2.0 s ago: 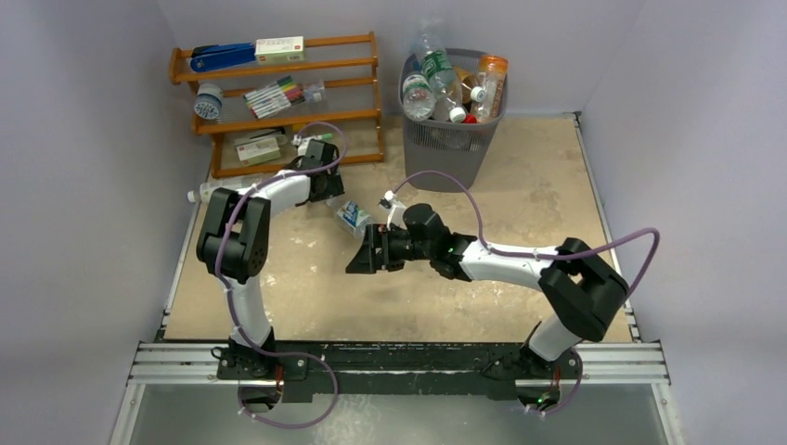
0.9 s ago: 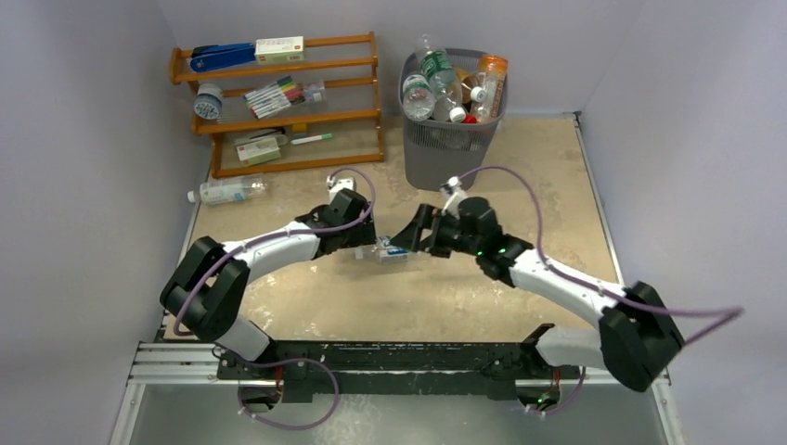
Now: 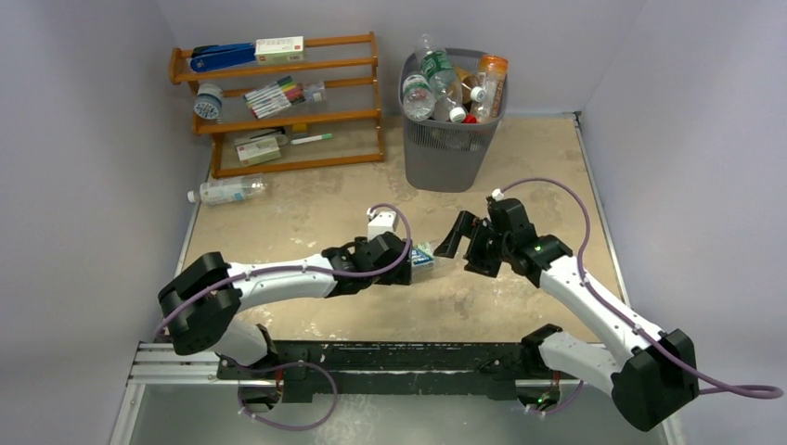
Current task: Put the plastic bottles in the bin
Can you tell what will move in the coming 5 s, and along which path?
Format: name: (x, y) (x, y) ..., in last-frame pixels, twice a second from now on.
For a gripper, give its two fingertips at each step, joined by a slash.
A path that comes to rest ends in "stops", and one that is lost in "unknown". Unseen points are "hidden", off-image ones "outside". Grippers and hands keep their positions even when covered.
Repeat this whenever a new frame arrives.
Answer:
clear bottle with blue-green label: (417, 257) (424, 254) (430, 250) (437, 243) (445, 231) (481, 133) (504, 73) (500, 85) (496, 90) (492, 95) (491, 96)
robot's left gripper: (380, 268)/(410, 271) (389, 273)/(419, 277) (407, 278)/(438, 285) (410, 276)/(440, 282) (384, 244)/(417, 245) (363, 236)/(395, 234) (357, 237)/(390, 236) (353, 239)/(386, 237) (353, 239)/(386, 237) (341, 231)/(378, 226) (300, 207)/(335, 189)
robot's right gripper: (436, 252)/(464, 266) (432, 252)/(457, 272) (441, 222)/(464, 245) (437, 224)/(459, 242) (445, 226)/(465, 238) (487, 88)/(516, 99) (531, 13)/(568, 24) (495, 59)/(527, 64) (491, 64)/(524, 67) (486, 69)/(521, 72) (508, 67)/(555, 71)

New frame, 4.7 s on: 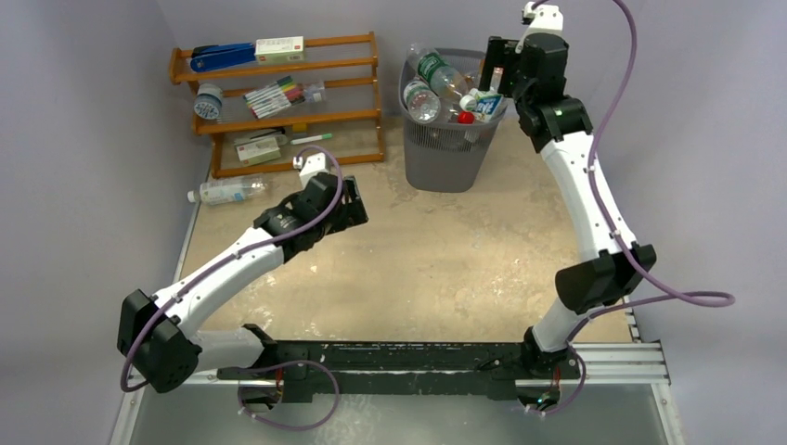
clear bottle with white label: (229, 191) (229, 191) (229, 191) (230, 193) (283, 190) (338, 188) (399, 195) (438, 206) (447, 190) (453, 127) (488, 44)
robot's left gripper: (326, 220)/(362, 210) (266, 206)/(293, 180) (224, 209)/(235, 175) (235, 208)/(242, 181) (245, 212)/(251, 197) (325, 207)/(341, 197) (395, 207)/(411, 203) (435, 220)/(448, 223) (438, 223)/(451, 228) (401, 187)/(430, 193) (364, 188)/(398, 194)
robot's right gripper: (490, 69)/(533, 72) (514, 66)/(563, 71) (503, 98)/(548, 102) (487, 121)/(529, 123) (479, 127)/(519, 129) (468, 153)/(501, 153) (445, 172)/(467, 173) (442, 161)/(463, 165) (451, 153)/(456, 155) (462, 52)/(471, 53) outside

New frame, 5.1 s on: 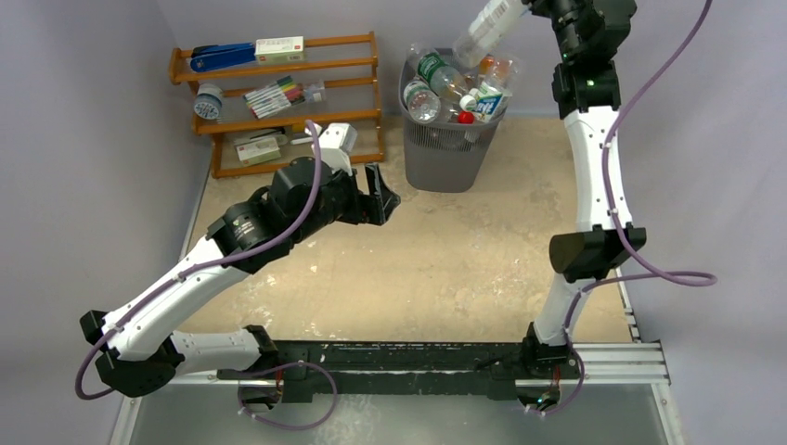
clear bottle with white label: (491, 27) (487, 22) (466, 40) (469, 51) (469, 69) (467, 77) stops
robot's right gripper: outside outside outside (481, 7)/(495, 6) (471, 22)/(500, 19) (497, 4)/(540, 0) (578, 40)/(602, 55) (544, 86)/(556, 101) (506, 113)/(512, 125) (490, 118)/(496, 131) (490, 115)/(494, 128)

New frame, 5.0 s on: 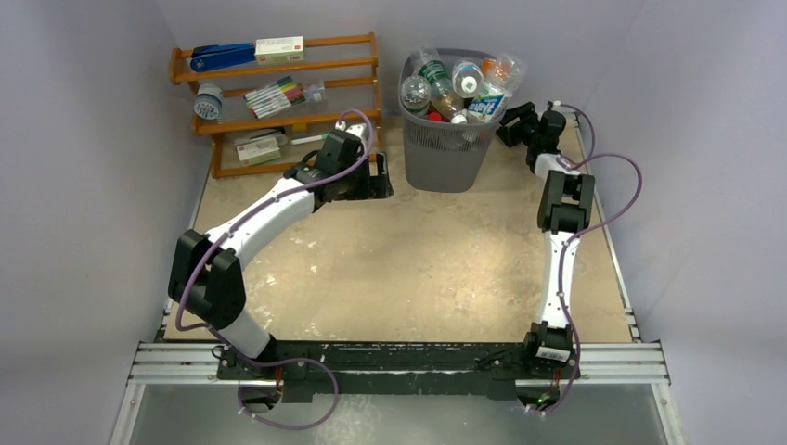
clear bottle with bright blue label: hidden hidden hidden hidden (550, 41) (524, 36) (480, 27) (453, 31) (451, 43) (450, 51) (451, 52)
robot's left gripper: (361, 193)/(392, 191) (358, 192)/(389, 190) (356, 190)/(386, 188) (349, 183)/(381, 181) (332, 189)/(365, 186) (325, 203)/(358, 199) (328, 210)/(360, 207) stops
robot's right gripper: (489, 115)/(493, 128) (485, 118)/(487, 128) (486, 122)/(487, 129) (521, 88)/(525, 95) (567, 58)/(575, 66) (593, 4)/(605, 12) outside (470, 9)/(485, 9) (460, 21)/(475, 21) (452, 35)/(476, 33) (445, 37)/(482, 35)

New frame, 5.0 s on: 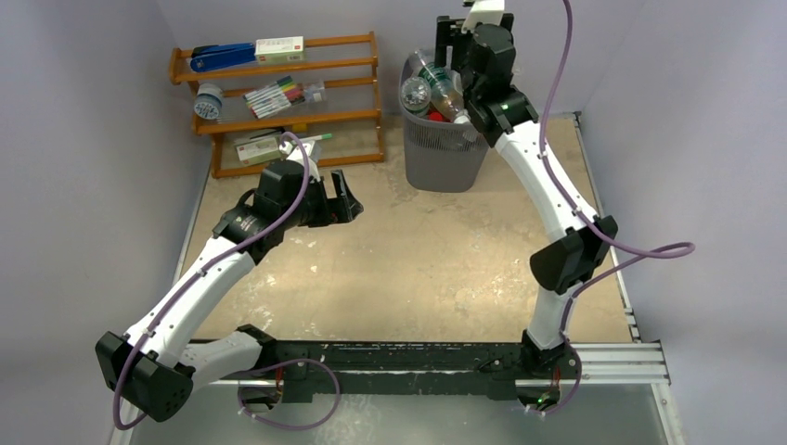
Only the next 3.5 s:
robot's left gripper: (329, 210)/(361, 207) (323, 208)/(356, 204) (301, 212)/(336, 205) (304, 237)/(337, 229) (261, 223)/(295, 211) (239, 229)/(272, 217) (239, 220)/(270, 207) (248, 214)/(280, 205)
robot's right gripper: (445, 37)/(485, 34) (471, 19)/(522, 21) (518, 99)/(568, 106) (494, 193)/(534, 199) (526, 193)/(562, 206) (542, 194)/(576, 208) (537, 184)/(572, 194) (533, 186)/(569, 193)

